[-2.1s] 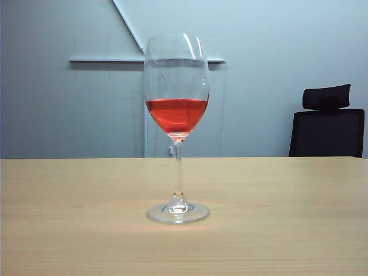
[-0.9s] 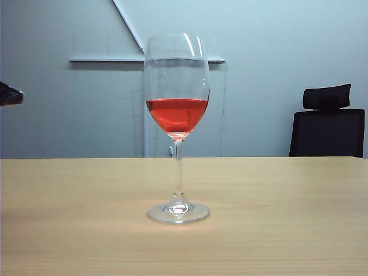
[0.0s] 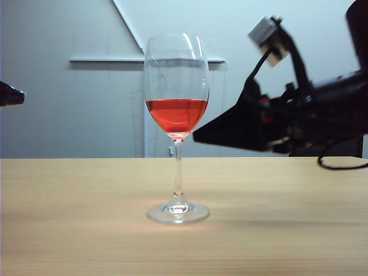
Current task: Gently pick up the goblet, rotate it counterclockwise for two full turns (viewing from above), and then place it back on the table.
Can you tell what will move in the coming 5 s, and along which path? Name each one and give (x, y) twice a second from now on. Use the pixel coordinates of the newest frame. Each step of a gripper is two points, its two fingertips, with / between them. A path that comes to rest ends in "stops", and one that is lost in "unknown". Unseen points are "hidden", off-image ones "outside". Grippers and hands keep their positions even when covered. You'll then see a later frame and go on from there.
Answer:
goblet with red liquid: (178, 124) (178, 124) (177, 124) (177, 124) (177, 121) (177, 120) (182, 109) (195, 105) (194, 100) (187, 109) (186, 111)
robot's right gripper: (196, 135)/(224, 140) (173, 140)/(198, 147) (157, 144)/(181, 148) (160, 145)/(173, 148) (165, 147)/(169, 148) (166, 148)/(168, 148) (171, 135)/(174, 135) (187, 132)/(190, 132) (185, 124)/(188, 124) (180, 135)/(183, 135) (179, 136)/(182, 137)

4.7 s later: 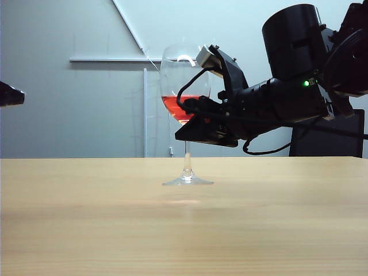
goblet with red liquid: (186, 111) (186, 111) (182, 109) (181, 102) (206, 80) (224, 72) (230, 91) (228, 110) (221, 115) (213, 108) (198, 105)
robot's right gripper: (179, 136)/(182, 137) (179, 136)/(182, 137) (179, 136)/(181, 137) (160, 129)/(162, 129) (193, 105)/(194, 108) (210, 82)/(211, 85) (216, 96)/(217, 99) (223, 128)/(225, 131) (218, 131)/(220, 133) (210, 125)/(213, 126) (201, 132)/(203, 132)

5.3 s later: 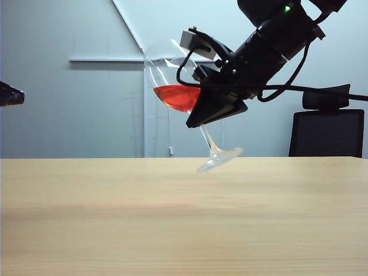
goblet with red liquid: (187, 103) (163, 60) (163, 31) (181, 20) (204, 47) (214, 76) (212, 97) (194, 96) (175, 68) (168, 36) (177, 53)
robot's right gripper: (190, 125)/(193, 125) (161, 86)/(163, 87) (148, 61)/(150, 63) (167, 37)/(168, 40) (189, 56)/(191, 59) (209, 99)/(212, 101) (209, 115)/(212, 116) (189, 115)/(191, 117) (162, 82)/(164, 85) (157, 56)/(158, 59) (172, 56)/(174, 59)

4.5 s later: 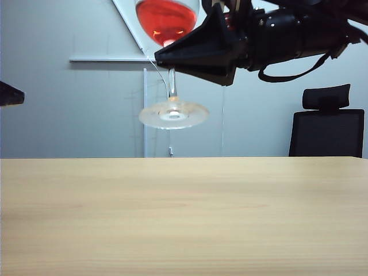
goblet with red liquid: (168, 36) (177, 53) (186, 70) (191, 88) (185, 105) (176, 117) (176, 122) (176, 122) (179, 125) stops
robot's right gripper: (157, 56)/(158, 59) (172, 56)/(174, 59) (188, 81)/(190, 82) (181, 120)/(183, 121) (180, 128)/(182, 128) (170, 142)/(173, 142) (168, 146)/(170, 146) (166, 144)/(171, 143) (168, 142)/(176, 141) (165, 145)/(182, 143) (175, 146)/(200, 143)

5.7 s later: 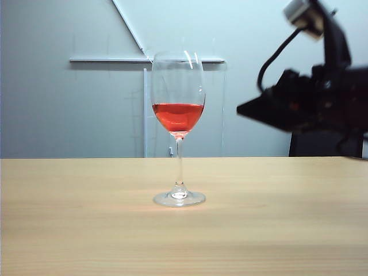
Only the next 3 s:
robot's right gripper: (240, 111)/(241, 111) (279, 77)/(279, 78) (308, 79)/(309, 80) (308, 85)/(309, 85) (327, 72)/(327, 73) outside outside

